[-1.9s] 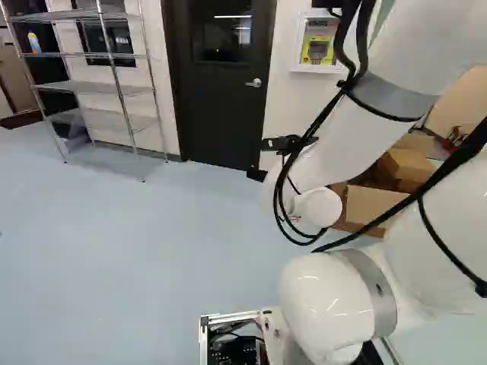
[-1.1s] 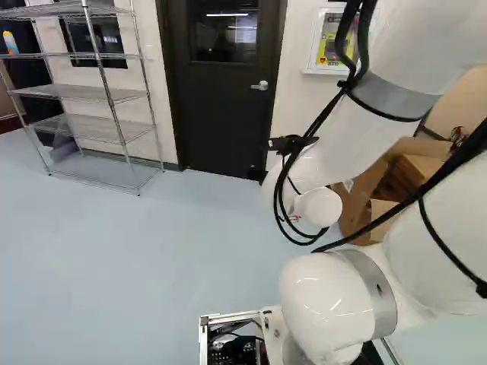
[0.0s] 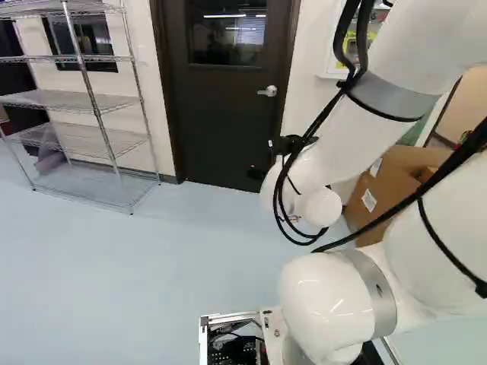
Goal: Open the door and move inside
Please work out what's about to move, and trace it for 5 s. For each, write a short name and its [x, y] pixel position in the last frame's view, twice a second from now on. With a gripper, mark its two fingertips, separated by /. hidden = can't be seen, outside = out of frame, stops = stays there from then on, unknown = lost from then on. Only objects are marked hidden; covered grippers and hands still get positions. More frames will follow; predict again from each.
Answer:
dark door with window and lever handle: [226, 92] [226, 95] [226, 97] [225, 100] [225, 102] [228, 105] [232, 107] [227, 109] [215, 111] [206, 114] [204, 116]

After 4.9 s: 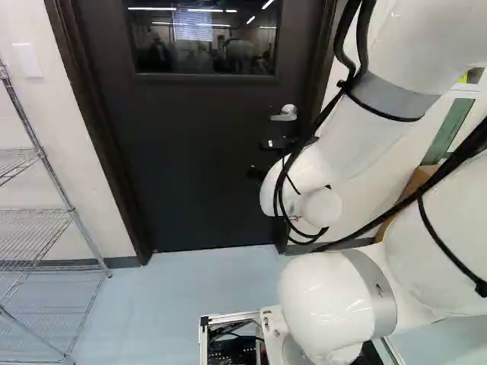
robot's right gripper: [252, 165]/[285, 164] [252, 160]/[284, 158] [251, 148]/[284, 147] [251, 138]/[284, 137] [251, 127]/[284, 127] [249, 115]/[281, 115] [248, 104]/[280, 104] [246, 104]/[277, 104] [246, 111]/[276, 111] [245, 120]/[275, 120] [245, 128]/[274, 128]

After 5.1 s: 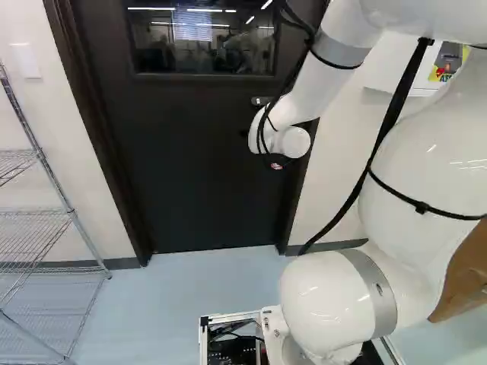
robot's right gripper: [245, 130]/[274, 129] [245, 130]/[274, 129] [246, 124]/[277, 123] [248, 117]/[280, 116] [255, 105]/[286, 105] [256, 106]/[286, 106] [256, 114]/[285, 115] [255, 123]/[284, 123] [255, 130]/[283, 131] [256, 131]/[284, 132] [260, 127]/[286, 131]

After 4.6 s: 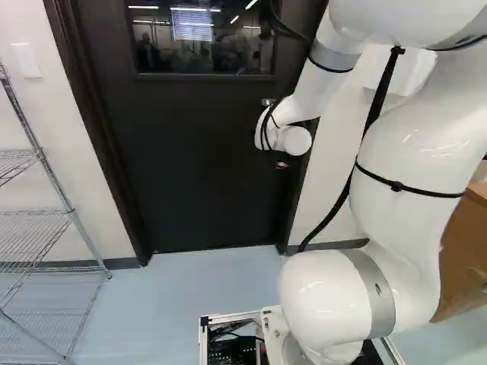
dark door with window and lever handle: [204, 113] [203, 112] [203, 110] [201, 109] [199, 108] [198, 107] [197, 107] [195, 106] [192, 105] stops
robot's right gripper: [257, 130]/[285, 132] [259, 126]/[286, 130] [258, 123]/[283, 127] [256, 120]/[280, 124] [253, 117]/[276, 122] [247, 119]/[271, 123] [229, 122]/[253, 121] [223, 121]/[246, 119] [219, 118]/[242, 116] [219, 120]/[242, 118] [219, 123]/[243, 121]

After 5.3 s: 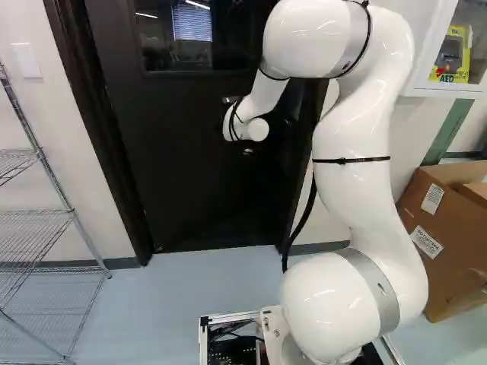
dark door with window and lever handle: [190, 104] [190, 104] [190, 104] [190, 104] [190, 104] [190, 104] [190, 104] [190, 104] [191, 104] [195, 105] [203, 108]
robot's right gripper: [220, 125]/[244, 122] [220, 128]/[245, 126] [223, 132]/[249, 129] [230, 136]/[257, 133] [239, 138]/[268, 136] [247, 142]/[277, 140] [253, 143]/[283, 141] [248, 143]/[279, 139] stops

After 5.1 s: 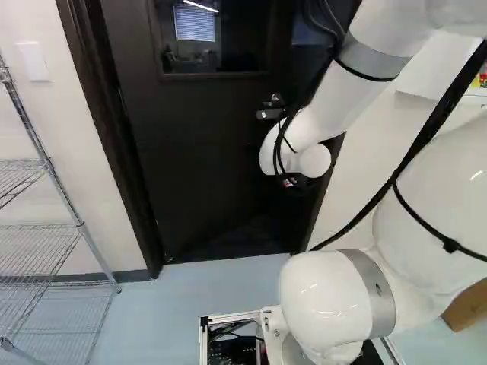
dark door with window and lever handle: [205, 108] [215, 111] [202, 116] [199, 119] [197, 122] [196, 122] [196, 122] [196, 122] [192, 121] [186, 119] [177, 118]
robot's right gripper: [248, 143]/[278, 139] [248, 143]/[278, 139] [248, 143]/[278, 139] [248, 143]/[278, 139] [248, 143]/[278, 139] [246, 143]/[276, 139] [243, 141]/[272, 137] [234, 138]/[262, 133] [225, 135]/[252, 130] [215, 133]/[241, 127] [205, 131]/[230, 125]

